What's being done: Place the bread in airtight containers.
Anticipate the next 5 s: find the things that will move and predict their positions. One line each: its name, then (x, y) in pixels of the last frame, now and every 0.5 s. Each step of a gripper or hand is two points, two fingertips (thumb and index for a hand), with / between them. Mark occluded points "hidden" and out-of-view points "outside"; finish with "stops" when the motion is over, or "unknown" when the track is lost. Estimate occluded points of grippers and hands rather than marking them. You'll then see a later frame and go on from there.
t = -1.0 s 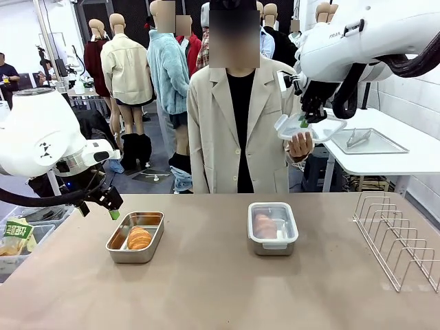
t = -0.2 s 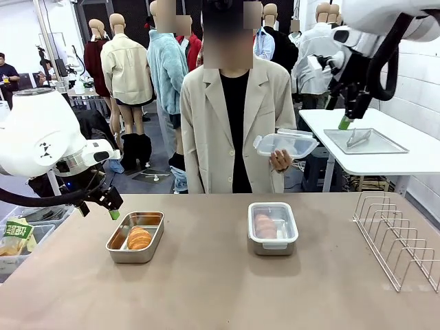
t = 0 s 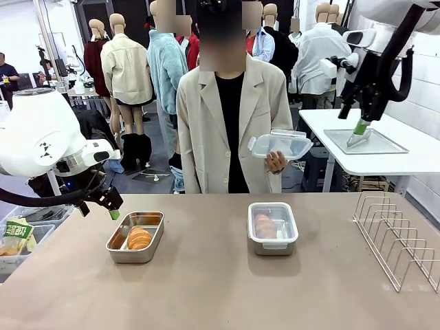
clear plastic lid with white rim: (280, 146) (277, 151) (266, 155) (248, 162) (210, 183) (168, 207) (134, 227) stops
hand on the left: outside outside outside (219, 164)/(224, 177) (188, 183)/(188, 194) (148, 207)/(142, 215) (116, 226)/(106, 232) (116, 227)/(105, 232) (116, 234)/(104, 256) (124, 238)/(113, 260) (134, 243)/(125, 259)
hand on the right: (283, 148)/(279, 152) (280, 152)/(275, 156) (274, 155)/(271, 161) (262, 159)/(266, 172) (228, 179)/(234, 191) (188, 202)/(195, 211) (155, 220)/(164, 227) (156, 223)/(165, 230) (146, 231)/(150, 249) (140, 223)/(143, 241) (136, 210)/(138, 227)
robot's right gripper: (346, 122)/(361, 135) (376, 133)/(394, 141) (381, 140)/(401, 148) stops

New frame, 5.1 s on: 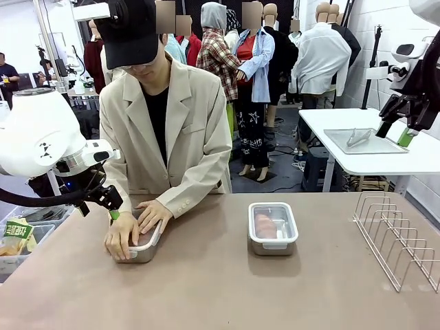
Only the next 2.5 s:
hand on the left: (135, 243)/(128, 258) (135, 244)/(128, 259) (135, 245)/(127, 260) (129, 199)/(118, 196) outside outside
hand on the right: (135, 208)/(137, 224) (136, 212)/(139, 226) (137, 217)/(140, 227) (197, 184)/(201, 190) outside outside

